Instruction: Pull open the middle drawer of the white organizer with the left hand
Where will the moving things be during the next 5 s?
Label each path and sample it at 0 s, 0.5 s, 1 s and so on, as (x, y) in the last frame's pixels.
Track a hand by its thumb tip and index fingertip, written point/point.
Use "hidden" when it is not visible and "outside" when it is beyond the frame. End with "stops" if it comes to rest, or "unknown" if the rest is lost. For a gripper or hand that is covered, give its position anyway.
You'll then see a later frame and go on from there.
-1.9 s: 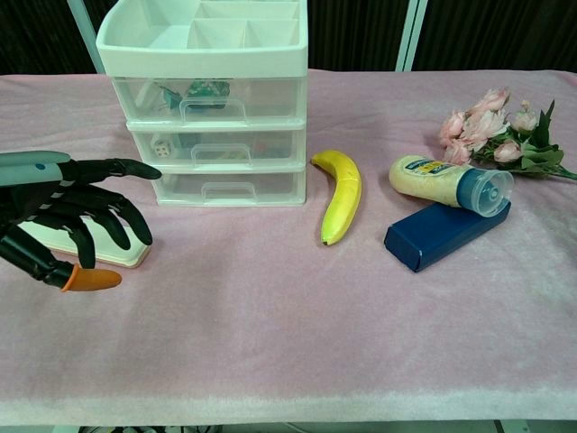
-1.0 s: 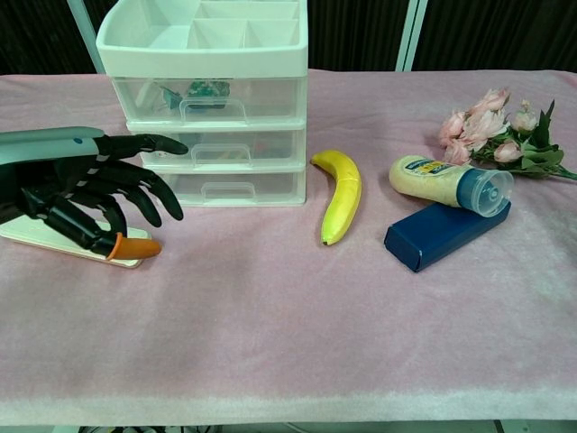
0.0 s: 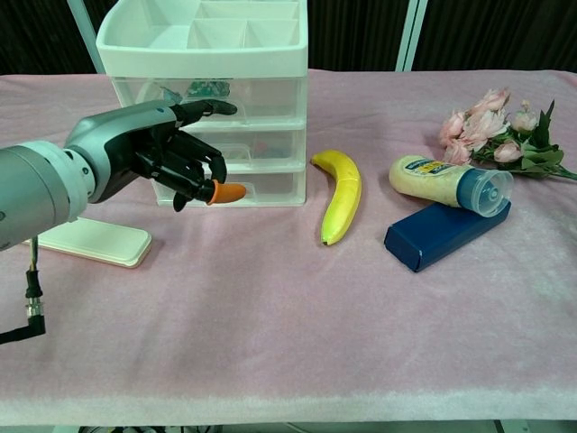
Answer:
clear plastic drawer: (214, 93) (214, 93) (217, 93) (219, 97) (216, 107) (215, 108) (215, 108) (215, 108) (214, 109) (209, 120) (206, 135)
green toy tank: (207, 93) (208, 93) (211, 93) (212, 98) (207, 109) (206, 111) (206, 111) (206, 111) (205, 112) (200, 123) (197, 137)
teal binder clip: (170, 98) (170, 98) (173, 98) (173, 104) (166, 118) (165, 120) (165, 120) (165, 120) (164, 122) (158, 133) (154, 148)
left robot hand: (244, 191)/(235, 110) (255, 188)/(240, 113) (264, 182)/(246, 114) (265, 186)/(251, 123) (250, 219)/(244, 143) (186, 263)/(210, 154) (148, 171)/(183, 78) (125, 126)/(160, 61) (107, 138)/(134, 99) (89, 149)/(109, 124) (74, 162)/(98, 135)

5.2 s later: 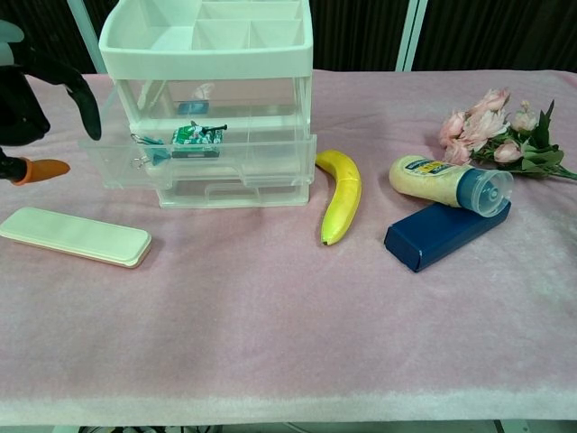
green toy tank: (197, 142) (197, 142) (197, 142) (197, 142) (197, 142) (197, 142) (197, 144) (185, 141) (174, 120) (159, 63) (126, 4)
teal binder clip: (154, 153) (154, 153) (154, 153) (154, 153) (155, 154) (155, 156) (153, 159) (143, 158) (131, 157) stops
left robot hand: (68, 168)/(96, 138) (80, 117)/(129, 30) (123, 94)/(192, 32) (136, 126)/(201, 82) (145, 144)/(208, 107) (157, 155)/(220, 122) (165, 165)/(228, 133) (167, 158)/(208, 139) (173, 135)/(191, 129) (158, 74)/(178, 67) (124, 9)/(147, 0)

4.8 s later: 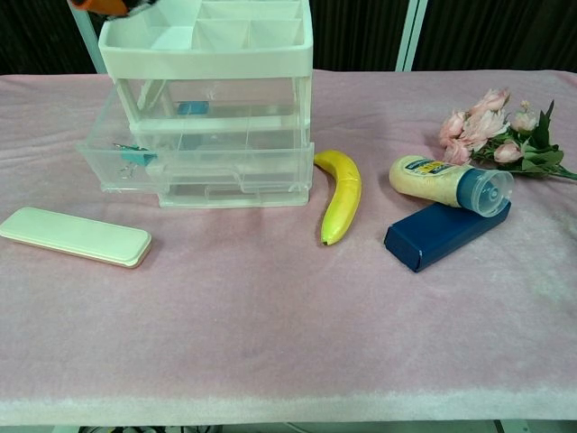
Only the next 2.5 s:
green toy tank: (126, 4) hidden hidden (33, 205) (48, 235) (24, 281)
left robot hand: (124, 9)/(147, 0) outside (0, 198)/(0, 187) (33, 216)/(58, 204) (38, 220)/(95, 186) (0, 171)/(73, 117)

